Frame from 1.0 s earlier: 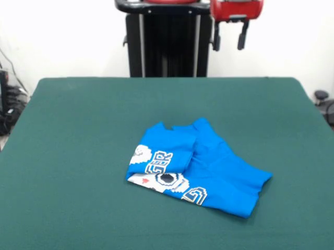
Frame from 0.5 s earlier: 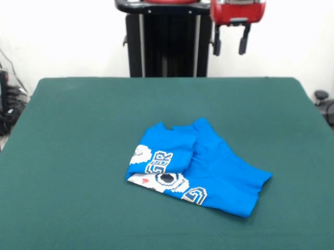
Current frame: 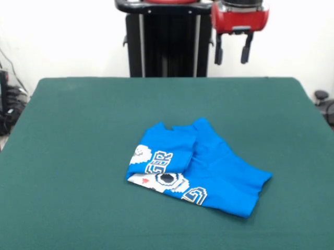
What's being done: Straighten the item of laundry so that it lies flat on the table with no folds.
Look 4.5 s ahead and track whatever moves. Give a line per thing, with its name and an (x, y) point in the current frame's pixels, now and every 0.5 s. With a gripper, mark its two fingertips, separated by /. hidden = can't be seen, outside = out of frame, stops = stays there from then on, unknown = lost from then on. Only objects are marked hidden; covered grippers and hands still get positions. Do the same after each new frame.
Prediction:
gripper: (243, 63)/(224, 64) (240, 68)/(221, 69) (227, 68)/(207, 68) (208, 68)/(188, 66) (202, 65)/(182, 63) (204, 66)/(184, 63) (203, 76)/(184, 73) (202, 83)/(183, 80) stops

